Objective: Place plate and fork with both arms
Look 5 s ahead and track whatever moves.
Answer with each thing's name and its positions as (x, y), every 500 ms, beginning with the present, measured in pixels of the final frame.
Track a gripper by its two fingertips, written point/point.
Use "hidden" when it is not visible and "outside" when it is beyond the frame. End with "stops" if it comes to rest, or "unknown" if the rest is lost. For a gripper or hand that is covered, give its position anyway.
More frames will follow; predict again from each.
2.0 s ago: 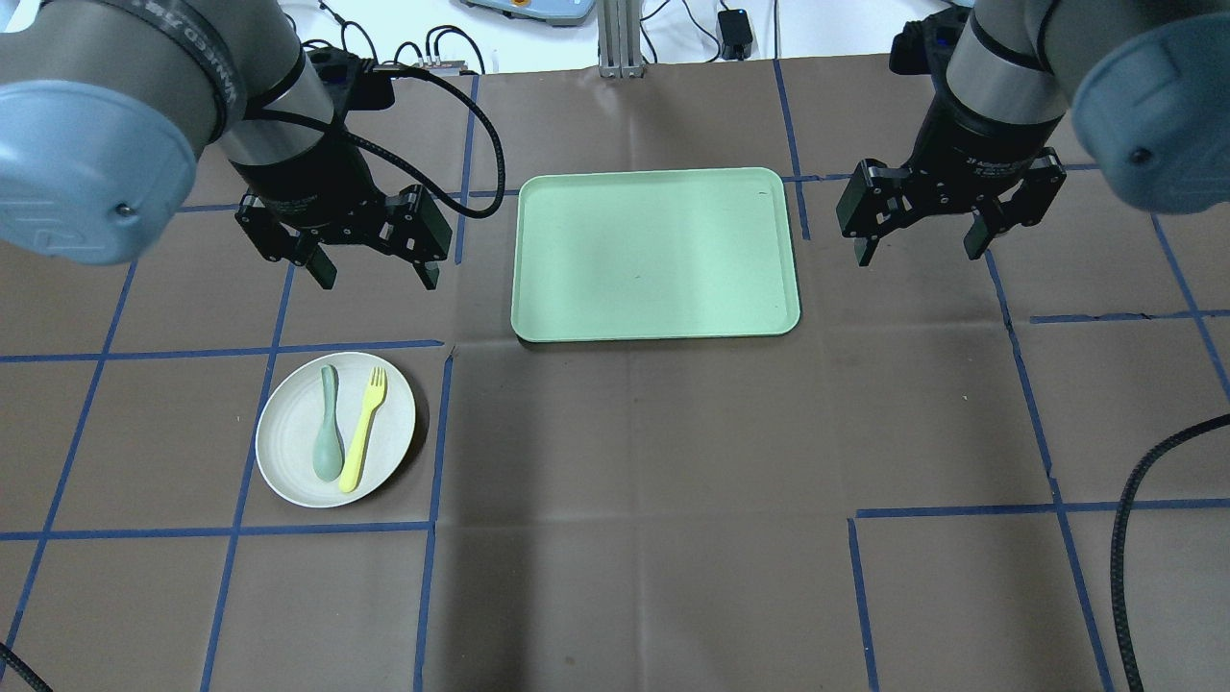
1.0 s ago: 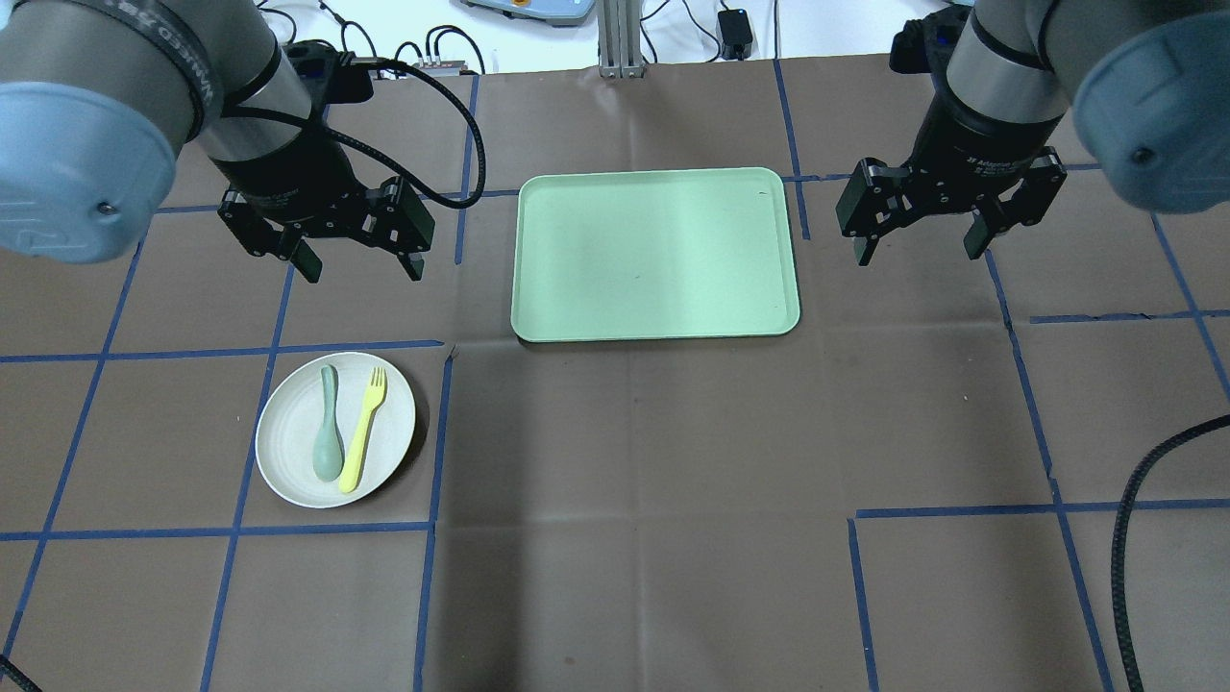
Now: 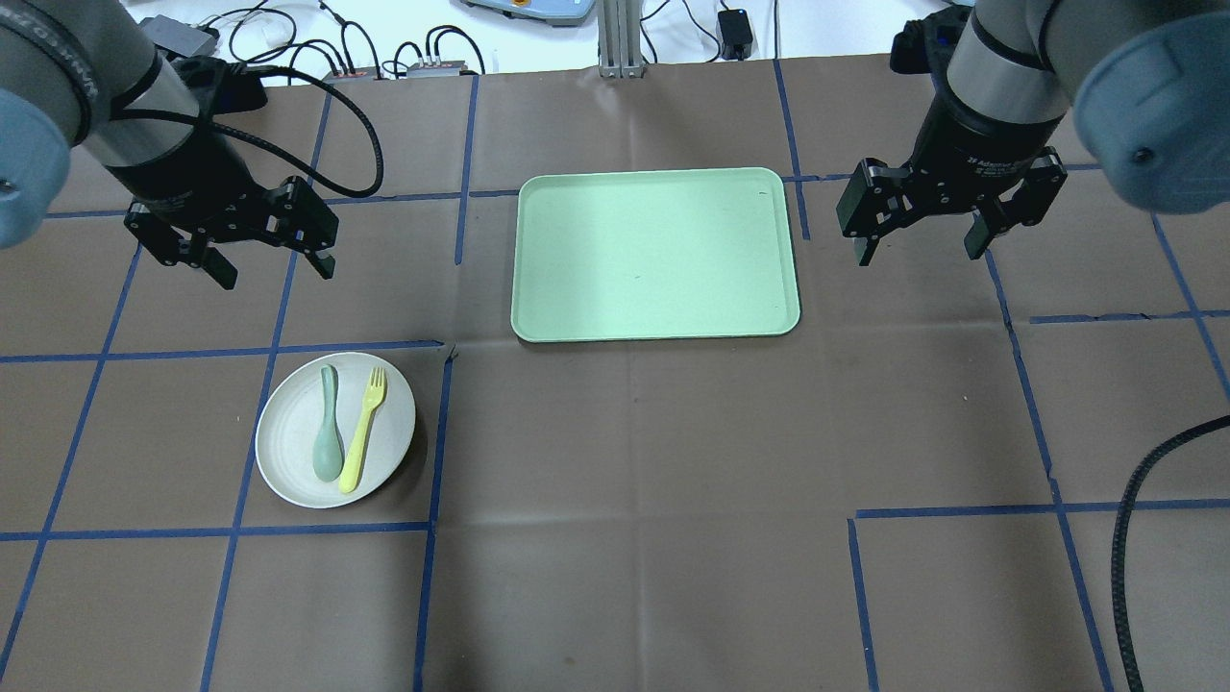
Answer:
white round plate: (334, 429) (334, 429) (334, 429) (334, 429) (334, 429) (335, 429) (336, 429) (338, 429) (343, 416) (356, 385) (398, 349)
yellow plastic fork: (363, 429) (363, 429) (363, 429) (363, 429) (363, 429) (364, 429) (364, 429) (365, 429) (368, 414) (382, 382) (424, 346)
grey-green plastic spoon: (327, 425) (327, 425) (327, 425) (327, 425) (327, 425) (327, 424) (328, 424) (328, 423) (336, 410) (349, 382) (392, 347)
robot's left gripper: (242, 282)/(332, 271) (188, 341)/(267, 331) (198, 375)/(262, 379) (216, 408)/(271, 412) (231, 423)/(280, 425) (257, 426)/(276, 426) (269, 422)/(280, 422) (269, 420)/(273, 419) (267, 412)/(269, 411) (273, 390)/(275, 390) (322, 337)/(324, 337)

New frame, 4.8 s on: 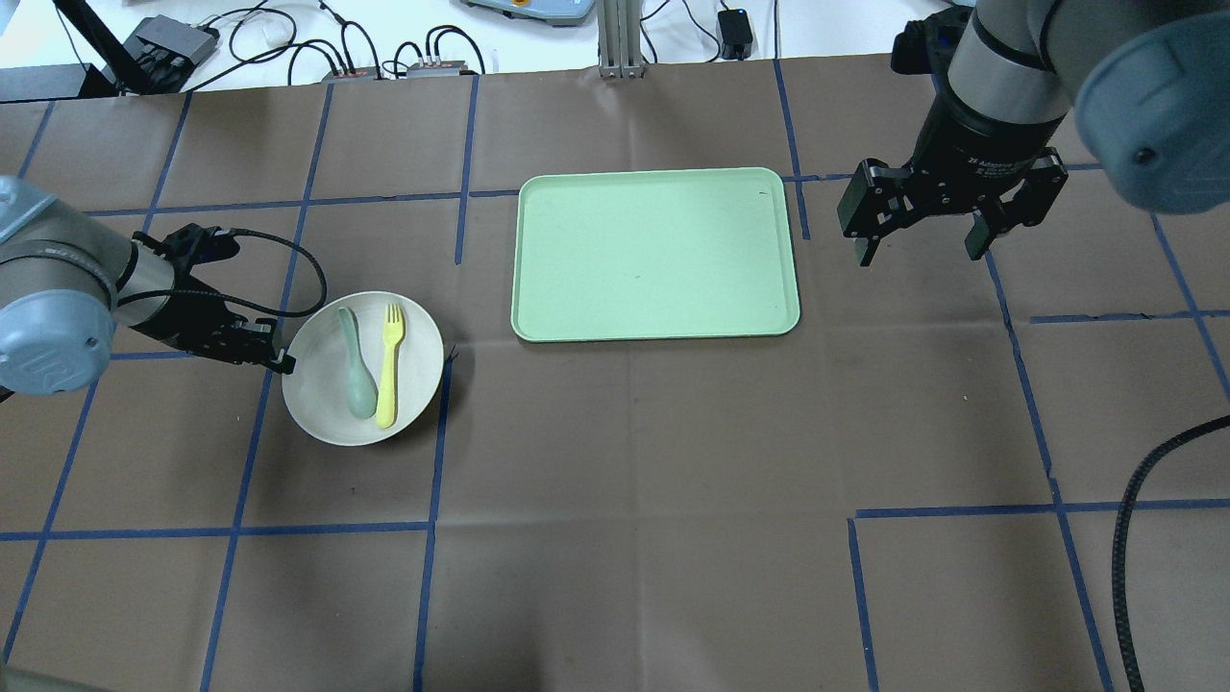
white round plate: (363, 367) (448, 322) (532, 277) (606, 238) (621, 236) (632, 235) (635, 234) stops
yellow plastic fork: (390, 363) (473, 320) (555, 277) (628, 240) (642, 238) (651, 237) (654, 236) stops
grey-green plastic spoon: (357, 365) (441, 321) (524, 277) (597, 238) (610, 236) (620, 235) (624, 234) stops
robot's left gripper: (291, 365)/(293, 364) (374, 302)/(375, 301) (471, 252)/(473, 251) (532, 233)/(534, 233) (548, 230)/(549, 229) (557, 228)/(559, 228) (566, 220)/(570, 220) (560, 215)/(579, 212) (477, 193)/(548, 187) (382, 198)/(472, 200) (355, 246)/(445, 264)

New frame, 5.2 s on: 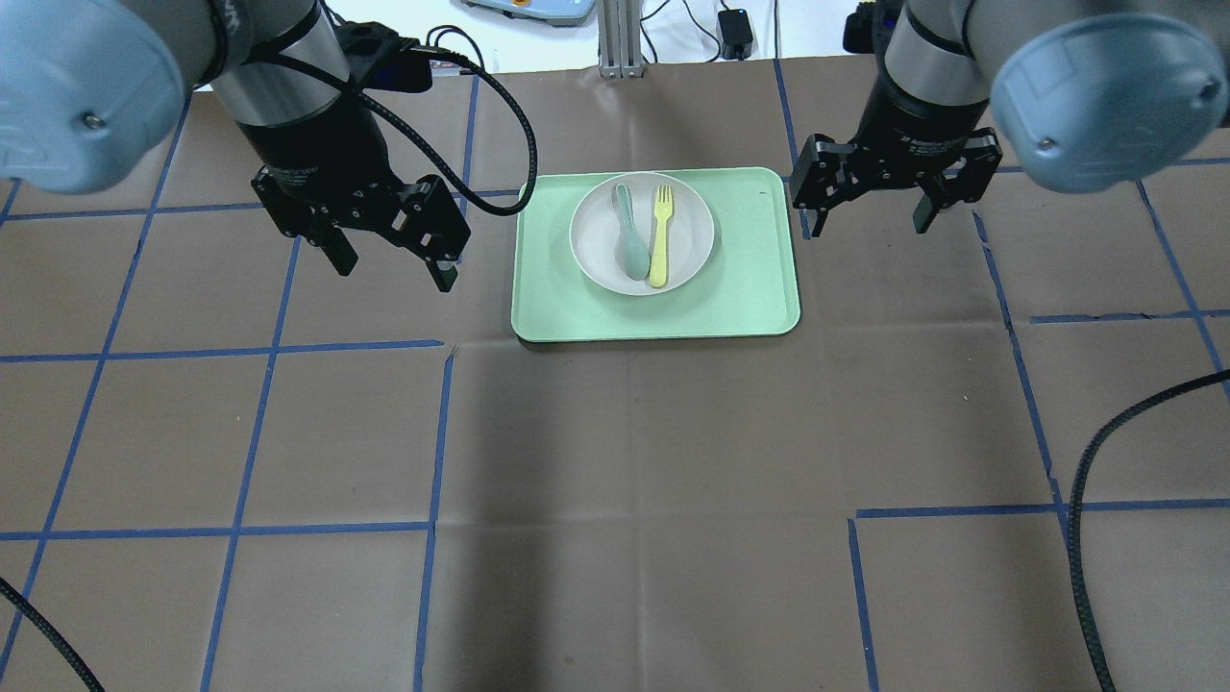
robot's left gripper: (355, 268)/(446, 282) (338, 278)/(432, 282) (319, 276)/(415, 277) (322, 266)/(416, 266) stops
robot's right gripper: (824, 230)/(921, 227) (700, 192)/(787, 192) (629, 185)/(707, 184) (628, 205)/(697, 204) (638, 219)/(681, 218) (649, 228)/(673, 228) (650, 237)/(673, 236) stops

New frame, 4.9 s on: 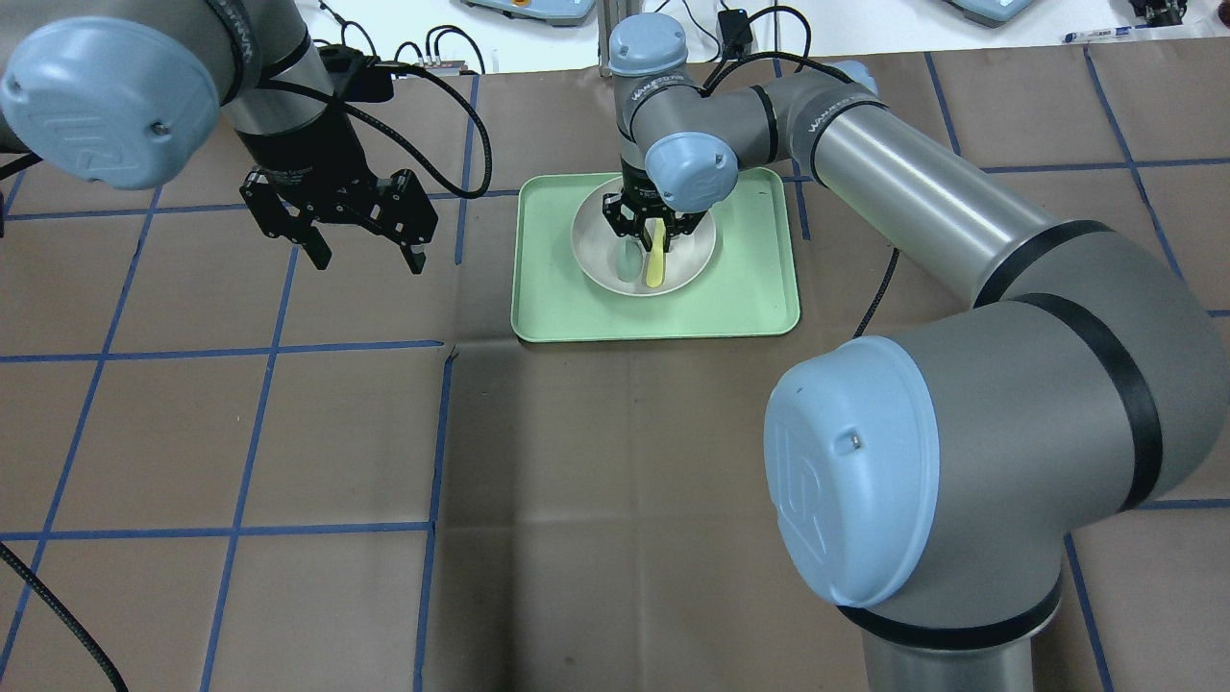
yellow plastic fork: (657, 235) (656, 235) (655, 230) (656, 221) (671, 209) (716, 199) (746, 211) (746, 231) stops
robot's right gripper: (651, 246)/(671, 246) (655, 243)/(666, 243) (654, 241)/(665, 241) (653, 231)/(665, 231) (667, 217)/(680, 217) (723, 202)/(735, 202) (750, 233)/(760, 233) (756, 233)/(757, 233) (754, 210)/(779, 208) (783, 174)/(860, 166) (839, 203)/(928, 192)

